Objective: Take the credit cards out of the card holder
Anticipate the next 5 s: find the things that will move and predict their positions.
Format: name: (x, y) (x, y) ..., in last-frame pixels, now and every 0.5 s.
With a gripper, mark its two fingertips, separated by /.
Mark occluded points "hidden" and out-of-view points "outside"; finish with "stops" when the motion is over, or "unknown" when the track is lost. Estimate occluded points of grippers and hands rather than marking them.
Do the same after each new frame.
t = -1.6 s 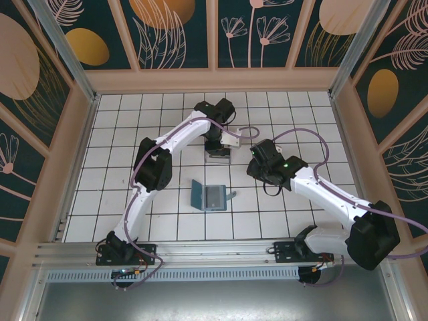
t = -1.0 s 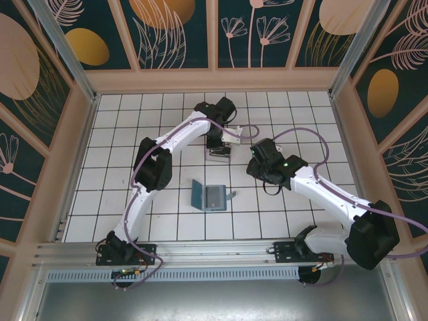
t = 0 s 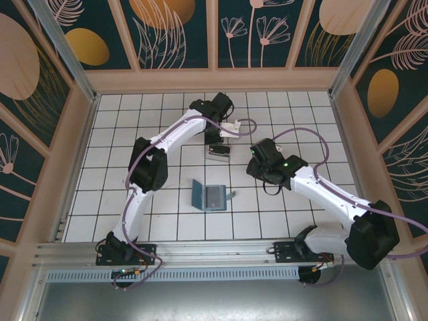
robot's left gripper: (217, 138)/(217, 142) (215, 144)/(216, 148) (215, 146)/(216, 152) (212, 141)/(214, 146) (204, 138)/(209, 141) (199, 154)/(205, 154) (214, 175)/(219, 175) (215, 186)/(219, 186) (212, 188)/(215, 188) (214, 191)/(217, 191) (216, 198)/(218, 198)
robot's right gripper: (253, 168)/(262, 172) (252, 168)/(261, 172) (251, 168)/(261, 172) (242, 169)/(251, 172) (224, 173)/(231, 175) (221, 185)/(226, 186) (226, 192)/(228, 193) (228, 194)/(231, 195) (225, 188)/(228, 189) (230, 201)/(232, 202) (230, 201)/(231, 201)

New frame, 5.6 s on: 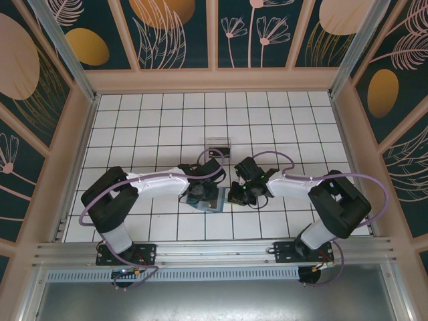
robot's left gripper: (207, 196)/(210, 196) (195, 189)/(198, 189) (178, 191)/(182, 191) (180, 191)/(183, 190) (187, 185)/(190, 184) (212, 193)/(217, 193) (219, 194)/(227, 193) (219, 196)/(227, 196) (212, 196)/(221, 196) (208, 195)/(218, 196) (216, 194)/(226, 195)
robot's right gripper: (230, 201)/(232, 201) (231, 200)/(232, 201) (232, 195)/(235, 196) (216, 190)/(224, 191) (218, 193)/(227, 194) (231, 186)/(239, 189) (241, 179)/(249, 183) (243, 181)/(252, 185) stops

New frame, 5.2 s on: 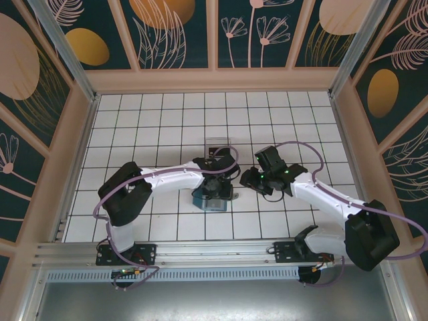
blue card holder: (210, 197) (210, 197) (210, 197) (210, 197) (210, 197) (209, 197) (204, 196) stops
robot's left gripper: (218, 196)/(227, 197) (213, 196)/(222, 197) (215, 196)/(225, 197) (217, 197)/(227, 198) (213, 196)/(222, 197) (208, 196)/(217, 197) (200, 193)/(210, 195) (193, 192)/(203, 195) (189, 190)/(198, 194) (180, 192)/(190, 195) (180, 197)/(190, 199)
robot's right gripper: (243, 182)/(251, 186) (243, 182)/(251, 186) (243, 183)/(251, 187) (243, 183)/(251, 187) (243, 184)/(251, 187) (242, 184)/(250, 188) (242, 185)/(251, 189) (242, 185)/(250, 189) (233, 190)/(243, 193) (228, 195)/(233, 197) (232, 193)/(232, 193)

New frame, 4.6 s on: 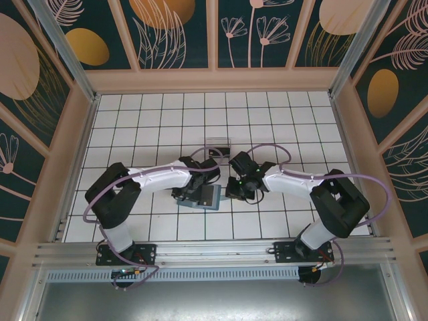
robot's left gripper: (178, 193)/(188, 196) (182, 198)/(192, 199) (191, 187)/(201, 187) (202, 180)/(209, 180) (198, 192)/(205, 190) (200, 190)/(207, 189) (200, 193)/(205, 192) stops
robot's right gripper: (229, 195)/(232, 196) (233, 193)/(234, 193) (231, 190)/(237, 191) (229, 184)/(235, 186) (218, 188)/(224, 189) (219, 192)/(225, 194) stops

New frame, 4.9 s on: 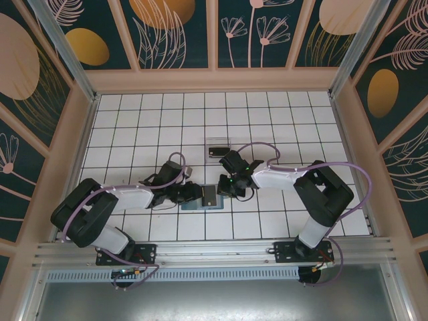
black credit card with gold marking: (209, 195) (210, 195) (210, 195) (210, 195) (211, 195) (210, 195) (209, 195) (208, 195) (205, 195) (202, 195) (196, 191)
robot's left gripper: (200, 196)/(204, 194) (202, 196)/(206, 194) (203, 196)/(204, 195) (203, 196)/(204, 196) (204, 196)/(204, 195) (204, 195)/(204, 195) (201, 195)/(202, 194) (201, 195)/(205, 194) (203, 195)/(204, 194) (199, 194)/(199, 194) (192, 188)/(192, 188)

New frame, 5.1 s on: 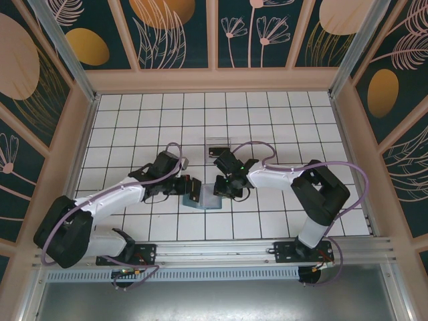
black credit card with gold marking: (195, 190) (190, 177) (193, 166) (199, 156) (204, 148) (210, 149) (215, 150) stops
robot's left gripper: (191, 187)/(191, 187) (185, 175)/(185, 175) (194, 162)/(194, 163) (207, 147)/(207, 148) (212, 145)/(212, 146) (218, 146)/(218, 146) (219, 149)/(219, 149) (218, 151)/(218, 152) (217, 145)/(217, 150) (219, 140)/(219, 144) (218, 129)/(221, 134)
robot's right gripper: (218, 194)/(222, 195) (218, 193)/(226, 195) (227, 180)/(235, 182) (243, 170)/(251, 173) (246, 172)/(254, 176) stops

